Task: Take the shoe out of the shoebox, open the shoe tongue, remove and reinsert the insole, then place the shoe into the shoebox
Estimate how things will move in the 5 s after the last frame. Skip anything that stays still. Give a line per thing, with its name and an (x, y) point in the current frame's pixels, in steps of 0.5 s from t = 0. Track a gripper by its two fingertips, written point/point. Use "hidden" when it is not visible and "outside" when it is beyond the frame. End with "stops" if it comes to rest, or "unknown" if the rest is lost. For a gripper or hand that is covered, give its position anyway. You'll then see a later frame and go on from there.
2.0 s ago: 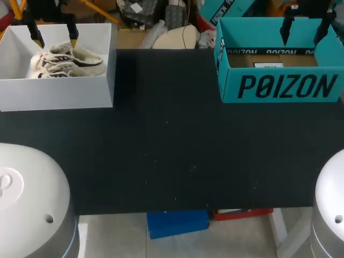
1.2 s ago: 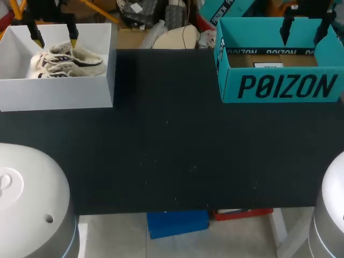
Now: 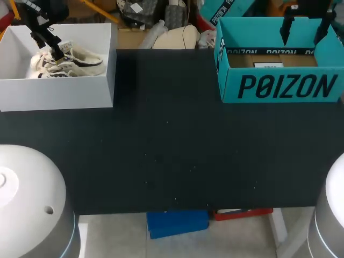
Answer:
black and white canvas sneaker: (66, 76) (66, 76) (66, 76) (66, 76) (66, 76) (67, 70) (72, 55) (76, 40) (101, 59) (131, 87) (156, 116)
robot's left gripper: (45, 48)/(60, 63) (52, 47)/(54, 60) (58, 56)/(54, 64) (65, 59)/(62, 66) (70, 63)/(68, 68) (76, 73)/(75, 77) (77, 69)/(77, 70) (78, 34)/(78, 35) (108, 27)/(108, 28) (140, 75)/(139, 75) (166, 107)/(166, 108)

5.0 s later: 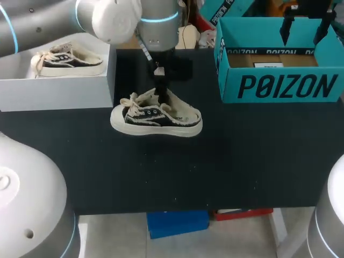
black and white canvas sneaker: (156, 116) (169, 132) (169, 136) stops
robot's left gripper: (166, 107)/(166, 108) (178, 124)/(178, 124) (185, 119)/(182, 127) (156, 82)/(139, 99) (135, 83)/(115, 102) (135, 83)/(115, 103) (135, 83)/(115, 103) (130, 92)/(116, 114) stops
robot's right gripper: (285, 44)/(312, 44) (285, 44)/(312, 44) (285, 44)/(312, 44) (285, 44)/(312, 44) (285, 44)/(312, 44) (285, 44)/(312, 44) (285, 44)/(312, 44) (285, 44)/(312, 44) (267, 48)/(293, 44) (251, 82)/(271, 66) (237, 108)/(245, 85)

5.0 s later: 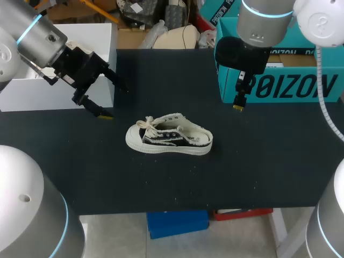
robot's left gripper: (128, 93)/(115, 116) (128, 93)/(115, 116) (128, 93)/(115, 116) (128, 93)/(115, 116) (128, 93)/(115, 116) (128, 93)/(115, 116) (128, 93)/(115, 116) (128, 93)/(115, 116) (128, 93)/(115, 116) (128, 93)/(115, 116) (136, 88)/(126, 111)
robot's right gripper: (237, 108)/(245, 85) (245, 112)/(237, 88) (220, 135)/(220, 109) (216, 137)/(219, 111) (206, 147)/(214, 124) (208, 142)/(214, 119) (206, 143)/(213, 121) (200, 147)/(207, 127) (197, 150)/(203, 130) (194, 152)/(199, 133) (194, 151)/(199, 134)

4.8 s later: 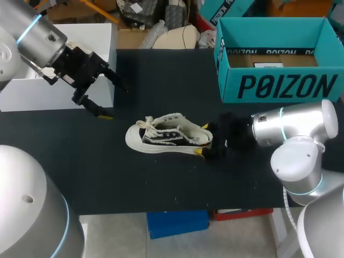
robot's left gripper: (128, 93)/(115, 116) (146, 94)/(141, 117) (146, 94)/(146, 118) (147, 102)/(160, 120) (143, 106)/(165, 116) (149, 119)/(176, 122) (160, 120)/(187, 127) (156, 126)/(181, 136) (160, 127)/(170, 133) (171, 125)/(171, 126) (158, 119)/(159, 120)

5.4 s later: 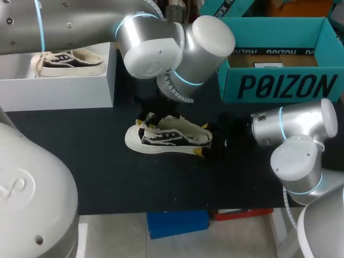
robot's left gripper: (140, 123)/(144, 125) (115, 123)/(139, 130) (115, 123)/(141, 129) (138, 115)/(149, 120) (157, 113)/(157, 113) (152, 119)/(152, 119) (162, 115)/(162, 115) (172, 123)/(172, 123) (176, 131)/(176, 131) (177, 136)/(177, 136) (178, 134)/(178, 134)

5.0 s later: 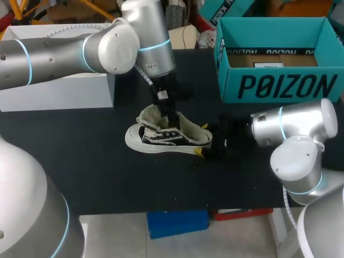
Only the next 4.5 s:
robot's left gripper: (178, 134)/(178, 134) (179, 140)/(179, 140) (181, 146)/(181, 146) (181, 149)/(181, 149) (180, 143)/(179, 150) (178, 143)/(178, 150) (176, 141)/(176, 150) (175, 138)/(176, 146) (174, 142)/(174, 143) (174, 140)/(174, 140)

